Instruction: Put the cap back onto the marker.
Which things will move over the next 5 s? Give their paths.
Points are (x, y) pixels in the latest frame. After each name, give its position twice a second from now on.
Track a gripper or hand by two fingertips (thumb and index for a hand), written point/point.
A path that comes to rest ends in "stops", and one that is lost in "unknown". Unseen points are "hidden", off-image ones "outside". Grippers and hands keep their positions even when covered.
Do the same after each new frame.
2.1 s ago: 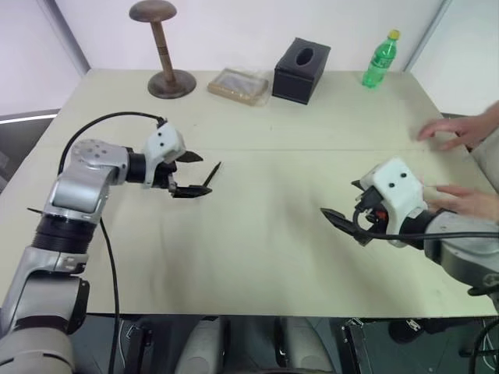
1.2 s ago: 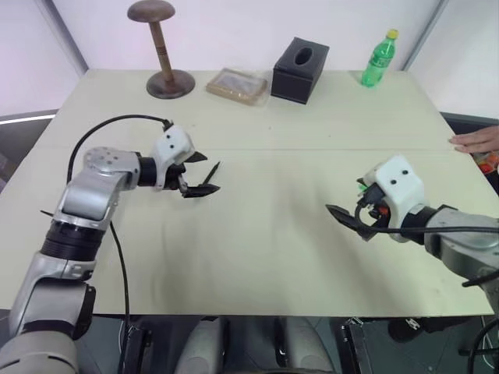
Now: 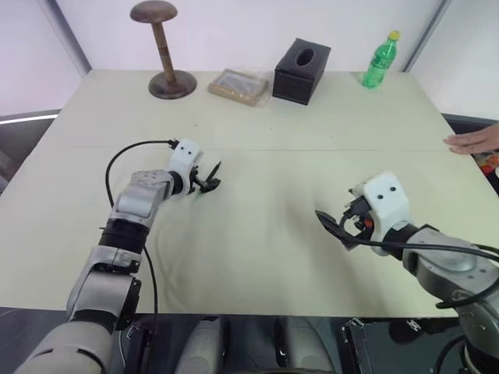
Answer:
black marker: (210, 178) (210, 178) (210, 179) (222, 177) (250, 166) (257, 172) (251, 173) (252, 171) (253, 170) (268, 178) (281, 177)
green marker cap: hidden hidden (369, 189) hidden (369, 189) (369, 189) (369, 189) (369, 189) (369, 189) (342, 181) (320, 191)
left gripper: (196, 164)/(221, 181) (199, 167)/(219, 180) (211, 177)/(215, 180) (223, 175)/(226, 179) (252, 164)/(253, 169) (258, 169)/(258, 175) (252, 170)/(252, 176) (253, 169)/(253, 174) (254, 168)/(254, 173) (270, 175)/(269, 180) (284, 175)/(282, 179)
right gripper: (315, 210)/(349, 190) (319, 211)/(354, 192) (319, 212)/(353, 192) (324, 209)/(357, 188) (345, 205)/(375, 186) (362, 195)/(388, 177) (356, 197)/(377, 181) (361, 195)/(374, 184) (366, 192)/(370, 187) (341, 185)/(345, 179) (320, 196)/(324, 188)
human hand on the left: (451, 136)/(444, 140) (448, 137)/(441, 141) (446, 136)/(438, 140) (448, 136)/(441, 140) (454, 135)/(447, 139) (479, 132)/(475, 136) outside outside outside outside outside

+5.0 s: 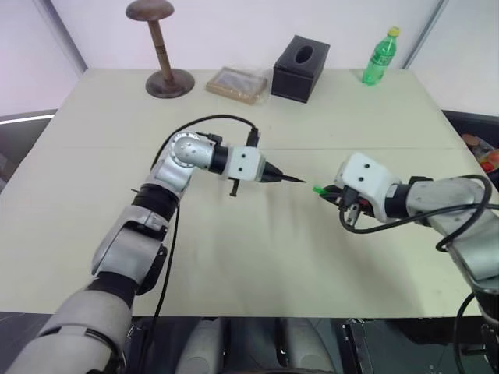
black marker: (281, 177) (286, 178) (287, 180) (287, 180) (287, 181) (288, 181) (290, 182) (289, 180) (286, 177) (282, 178) (281, 178)
green marker cap: (320, 191) (319, 187) (320, 186) (319, 186) (318, 187) (318, 189) (315, 190) (312, 187) (307, 183) (303, 184) (301, 183)
right gripper: (320, 196)/(324, 188) (318, 192)/(322, 184) (319, 190)/(323, 183) (318, 190)/(322, 183) (318, 192)/(322, 184) (317, 194)/(321, 186) (315, 194)/(319, 186) (311, 191)/(315, 183) (307, 187)/(310, 180) (303, 187)/(306, 180) (301, 187)/(304, 180)

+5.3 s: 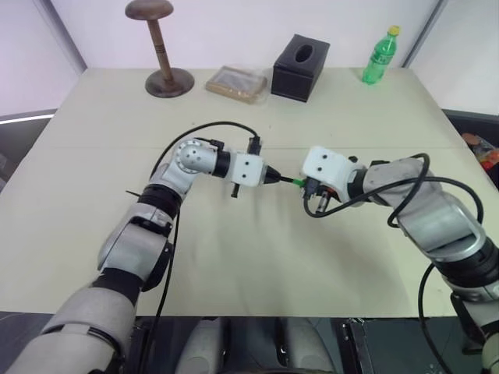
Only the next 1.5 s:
black marker: (280, 178) (279, 181) (274, 184) (268, 188)
green marker cap: (300, 183) (298, 186) (293, 188) (285, 192)
left gripper: (281, 176)/(280, 181) (280, 179)/(279, 183) (276, 182)/(275, 186) (269, 186)/(267, 191)
right gripper: (300, 187)/(303, 180) (298, 189)/(301, 182) (304, 196)/(311, 183) (316, 207)/(329, 183)

